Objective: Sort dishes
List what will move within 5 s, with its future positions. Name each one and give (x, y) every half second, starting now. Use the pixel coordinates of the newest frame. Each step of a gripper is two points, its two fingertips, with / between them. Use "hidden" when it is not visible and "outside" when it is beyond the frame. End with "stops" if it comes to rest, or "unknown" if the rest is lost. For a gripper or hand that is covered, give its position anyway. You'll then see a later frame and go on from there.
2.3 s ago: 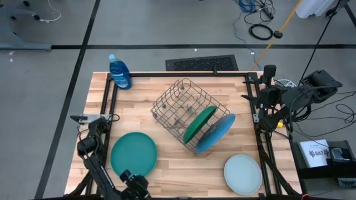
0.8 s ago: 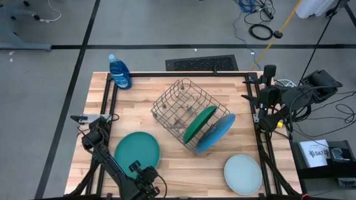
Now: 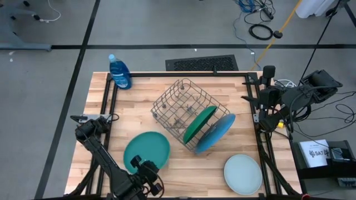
teal plate: (147, 154) (151, 161) (156, 164) (156, 162) (154, 159) (152, 157) (152, 157) (151, 156) (152, 155) (154, 153) (155, 153)
robot's left gripper: (156, 165)/(159, 168) (157, 169)/(160, 173) (157, 175)/(160, 179) (154, 171)/(156, 175) (165, 174)/(167, 179) (163, 178)/(165, 183) (162, 177)/(164, 182) (162, 177)/(163, 179) (162, 178)/(162, 178) (162, 172)/(162, 172) (158, 169)/(158, 169)
robot's right gripper: (241, 96)/(242, 84) (241, 96)/(242, 84) (241, 96)/(242, 84) (241, 96)/(242, 84) (241, 96)/(242, 84) (241, 96)/(242, 84) (241, 96)/(242, 84) (241, 96)/(242, 84) (241, 96)/(242, 84) (241, 96)/(242, 84) (236, 120)/(232, 109)

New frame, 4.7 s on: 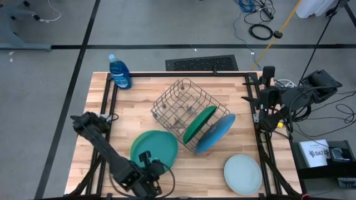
teal plate: (155, 152) (155, 154) (155, 158) (155, 157) (154, 156) (154, 155) (154, 155) (154, 156) (158, 156) (160, 159) (156, 162)
robot's left gripper: (162, 170)/(162, 170) (157, 166)/(157, 166) (156, 167)/(156, 167) (152, 170)/(152, 172) (153, 180)/(152, 186) (150, 177)/(150, 182) (151, 178)/(151, 179) (151, 178)/(151, 178) (153, 178)/(153, 178) (154, 180)/(154, 180) (151, 177)/(150, 179)
robot's right gripper: (241, 97)/(242, 85) (223, 137)/(217, 127) (183, 158)/(177, 149) (176, 170)/(171, 162) (172, 177)/(167, 169) (170, 181)/(165, 172) (170, 181)/(165, 172) (170, 181)/(166, 172) (168, 177)/(164, 168) (170, 179)/(167, 173) (166, 180)/(166, 180)

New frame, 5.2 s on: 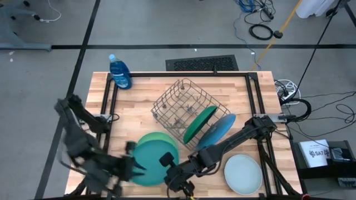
teal plate: (155, 163) (168, 133) (183, 130) (197, 126) (201, 126) (201, 126) (203, 124) (206, 120) (207, 117) (214, 111) (217, 108)
wire dish rack: (190, 115) (190, 115) (190, 115) (190, 115) (191, 115) (188, 110) (184, 104) stops
dark green plate: (200, 124) (200, 124) (200, 124) (200, 124) (200, 124) (200, 115) (200, 104) stops
blue plate: (215, 133) (215, 133) (215, 133) (215, 133) (216, 133) (216, 122) (217, 105) stops
robot's left gripper: (147, 170)/(146, 174) (130, 127)/(132, 132) (143, 118)/(143, 121) (158, 120)/(157, 123) (157, 116)/(155, 120) (155, 118)/(155, 120) (158, 123)/(158, 125) (163, 125)/(164, 131) (167, 123)/(168, 130) (174, 114)/(174, 123) (179, 94)/(178, 104)
robot's right gripper: (165, 181)/(165, 180) (176, 157)/(176, 157) (205, 152)/(205, 152) (207, 153)/(207, 153) (207, 154)/(208, 153) (207, 153)/(208, 152) (208, 153)/(208, 152) (208, 144)/(208, 144) (207, 141)/(207, 140) (218, 128)/(218, 127) (216, 129)/(217, 129)

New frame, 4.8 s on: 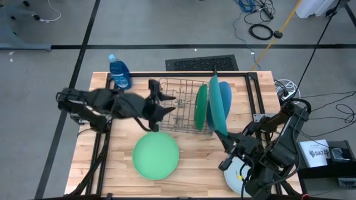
teal plate: (217, 107) (216, 109) (219, 87) (267, 29) (302, 15) (323, 24) (317, 42) (276, 53) (240, 63) (228, 79) (220, 95)
robot's left gripper: (175, 99)/(174, 108) (187, 93)/(185, 103) (190, 92)/(188, 102) (190, 92)/(188, 103) (195, 96)/(192, 106) (196, 98)/(194, 108) (196, 98)/(194, 109) (195, 99)/(193, 109) (189, 91)/(188, 101) (183, 77)/(184, 88) (184, 71)/(185, 81)
robot's right gripper: (217, 128)/(217, 128) (215, 131)/(216, 131) (221, 110)/(222, 110) (265, 39)/(265, 38) (306, 11)/(306, 11) (328, 18)/(328, 18) (325, 41)/(325, 41) (287, 59)/(287, 59) (246, 70)/(246, 70) (232, 84)/(232, 84) (220, 101)/(220, 101)

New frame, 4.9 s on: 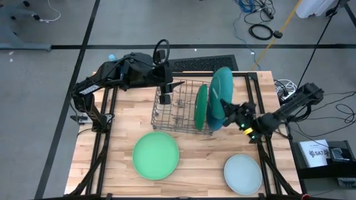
teal plate: (221, 93) (216, 101) (215, 103) (214, 105) (213, 105) (214, 106) (213, 107) (211, 106) (213, 106) stops
robot's right gripper: (222, 99)/(222, 99) (214, 106)/(214, 106) (211, 110)/(211, 110) (211, 109)/(211, 109) (209, 112)/(209, 112) (210, 116)/(212, 115) (208, 118)/(214, 115) (208, 122)/(214, 117) (213, 126)/(219, 120) (219, 120)/(219, 119) (216, 115)/(216, 115)

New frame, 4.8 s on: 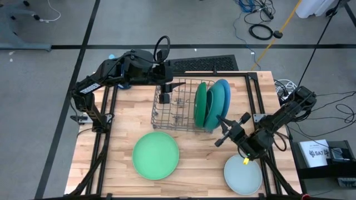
robot's right gripper: (217, 116)/(217, 116) (215, 115)/(215, 115) (233, 97)/(233, 97) (250, 61)/(250, 61) (231, 62)/(231, 62) (223, 83)/(223, 83) (221, 97)/(221, 97) (216, 93)/(216, 93) (217, 85)/(217, 85) (219, 100)/(218, 97) (223, 103)/(221, 97)

